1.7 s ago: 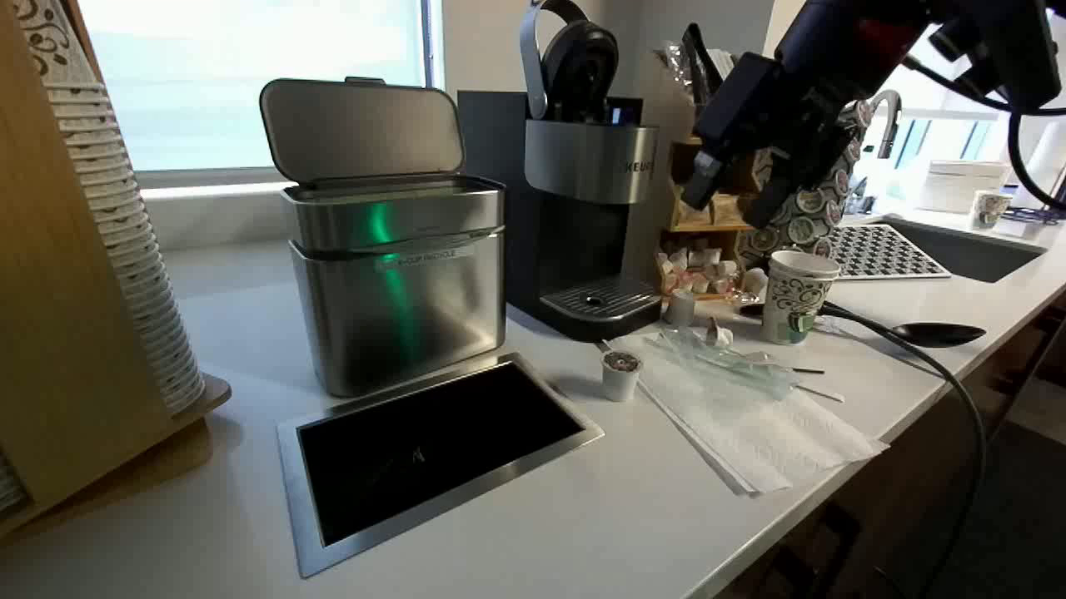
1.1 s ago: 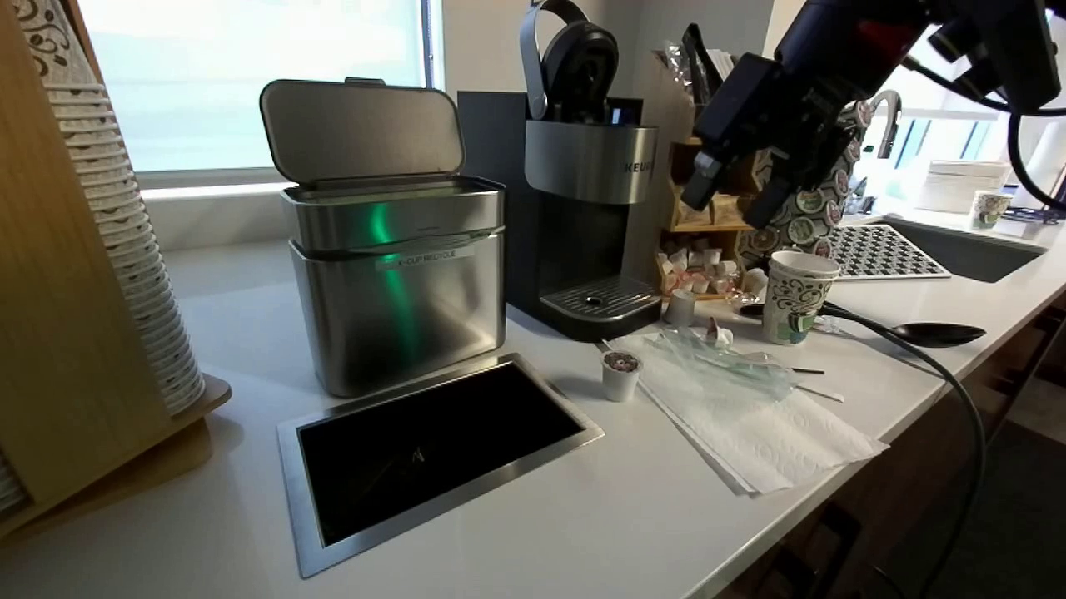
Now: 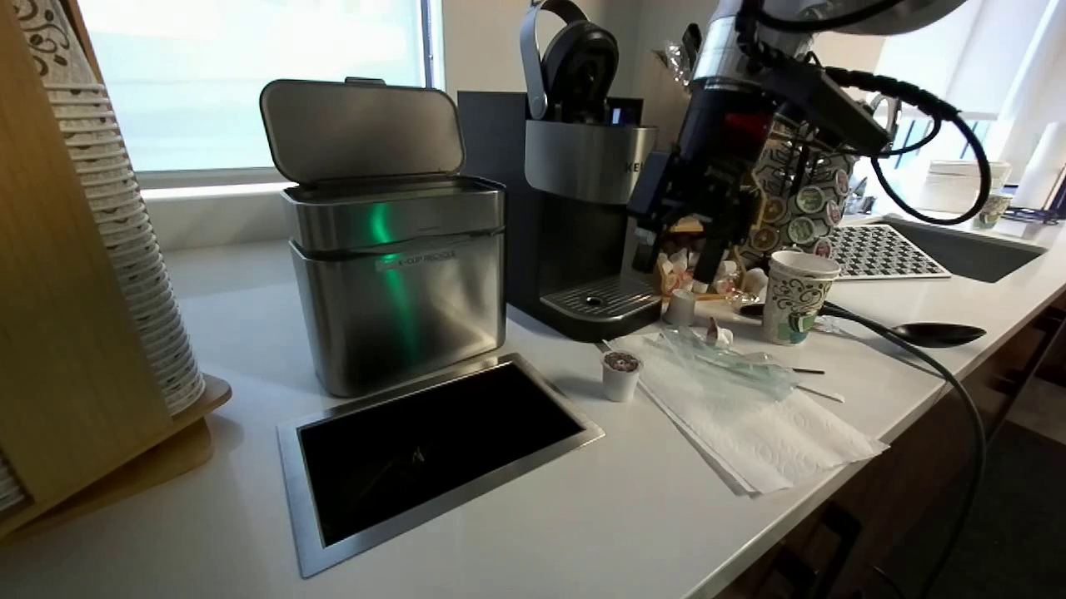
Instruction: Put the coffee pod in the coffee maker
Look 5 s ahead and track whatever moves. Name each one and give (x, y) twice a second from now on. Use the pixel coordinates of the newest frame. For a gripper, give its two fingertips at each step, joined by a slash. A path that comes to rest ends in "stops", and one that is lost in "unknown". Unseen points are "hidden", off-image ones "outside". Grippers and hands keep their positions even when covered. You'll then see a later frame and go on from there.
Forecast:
gripper: (701, 281)/(646, 272) (698, 285)/(643, 279) (682, 323)/(627, 329) (650, 330)/(597, 348) (643, 343)/(590, 362) (642, 346)/(592, 369) (637, 337)/(591, 371) (637, 320)/(576, 349) (609, 335)/(538, 348) (624, 329)/(553, 337) (647, 350)/(575, 351)

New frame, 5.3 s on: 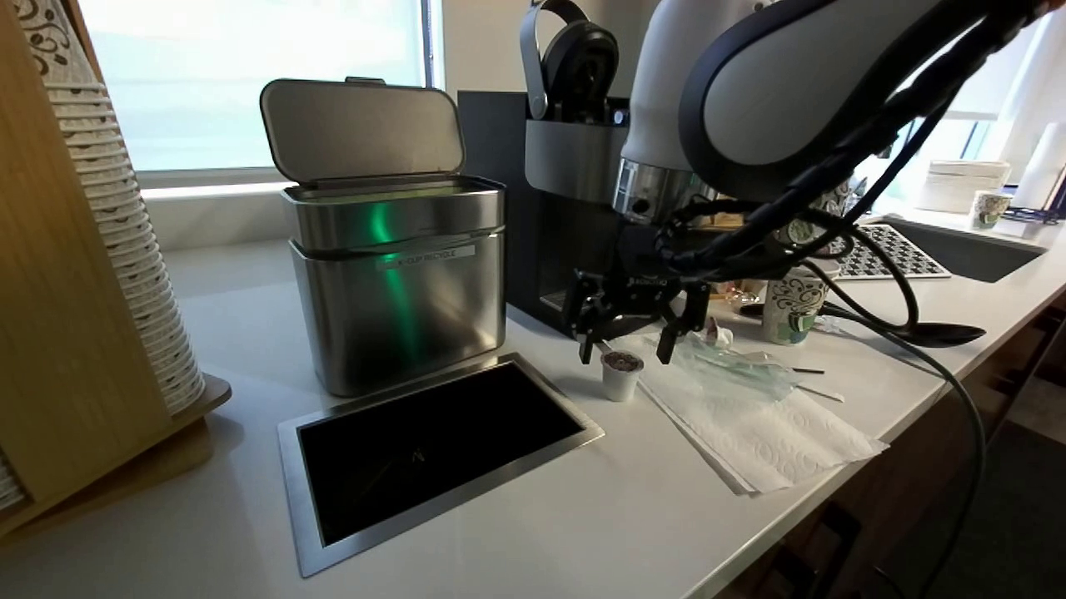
white coffee pod: (620, 376) (620, 376) (620, 377) (620, 378) (618, 375) (615, 330) (629, 197) (672, 87) (703, 15) hidden hidden
gripper: (660, 358)/(588, 359) (672, 355)/(604, 356) (662, 354)/(595, 356) (652, 360)/(585, 364) (638, 369)/(595, 372) (626, 336)/(588, 341) (646, 190)/(603, 188) (692, 112)/(647, 103) outside outside outside

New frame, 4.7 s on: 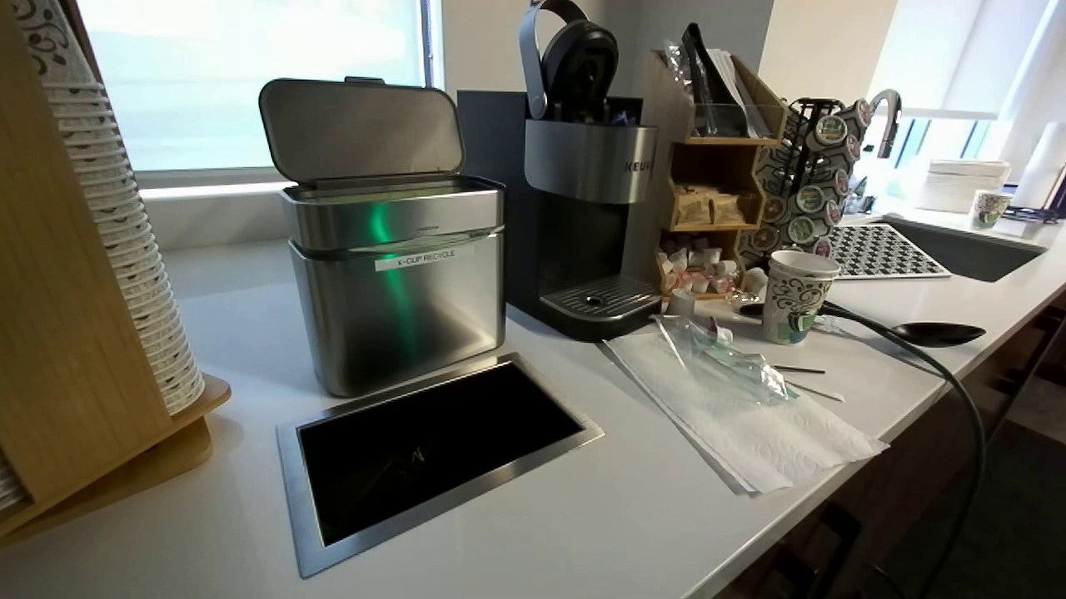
white coffee pod: hidden hidden hidden hidden (676, 2) (678, 8) (674, 39) (637, 56) (583, 58) (604, 67) (621, 68)
gripper: outside outside outside outside outside outside (691, 49)/(654, 48) (650, 48)/(616, 46) (602, 54)/(565, 49) (632, 64)/(591, 58) (644, 62)/(604, 57)

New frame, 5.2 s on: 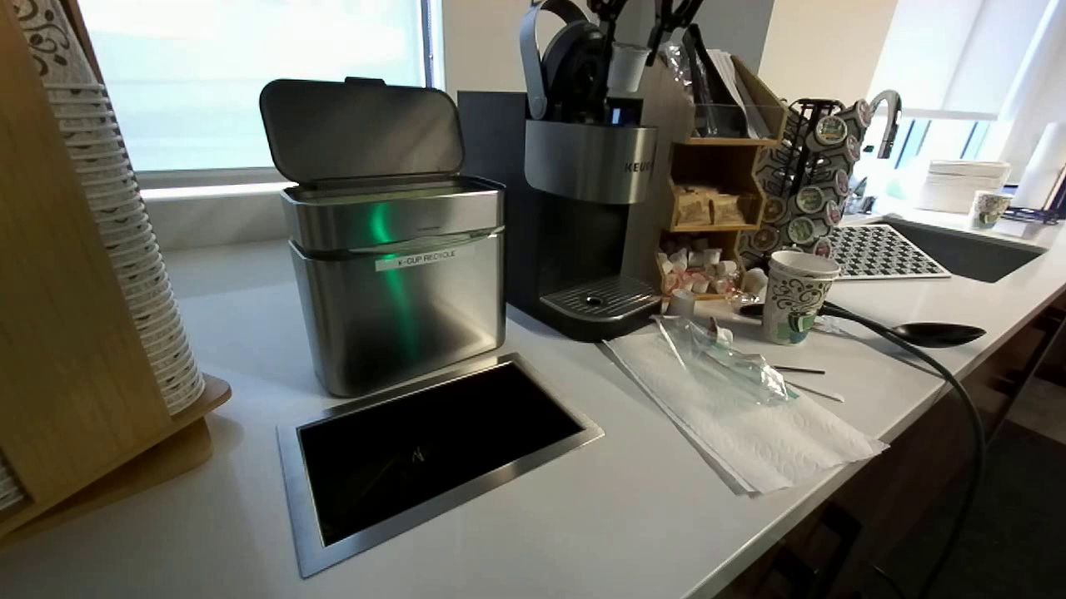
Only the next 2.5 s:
white coffee pod: (626, 67) (611, 89) (600, 100) (606, 100) (615, 101) (613, 123)
gripper: (648, 63)/(609, 58) (631, 85)/(595, 80) (620, 97)/(584, 91) (627, 96)/(590, 90) (635, 98)/(598, 93) (646, 101)/(589, 95)

